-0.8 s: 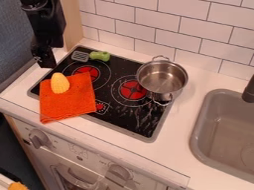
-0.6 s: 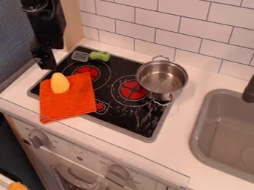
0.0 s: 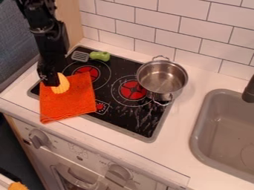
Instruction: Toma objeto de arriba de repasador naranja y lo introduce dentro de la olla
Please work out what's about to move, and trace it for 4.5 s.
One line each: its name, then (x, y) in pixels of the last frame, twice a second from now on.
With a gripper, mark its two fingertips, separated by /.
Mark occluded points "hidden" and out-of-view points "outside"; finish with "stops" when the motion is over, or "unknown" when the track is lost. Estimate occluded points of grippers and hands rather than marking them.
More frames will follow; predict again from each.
yellow toy corn: (60, 83) (61, 82) (64, 75) (68, 68) (103, 63) (143, 63) (158, 73) (162, 81) stops
black robot gripper: (53, 85)/(62, 66) (54, 86)/(64, 71) (58, 79)/(67, 66) (62, 72)/(69, 61) (97, 68)/(104, 57) (138, 67)/(144, 57) (154, 77)/(160, 67) (158, 89)/(163, 77) (158, 92)/(165, 75) (148, 79)/(160, 60)

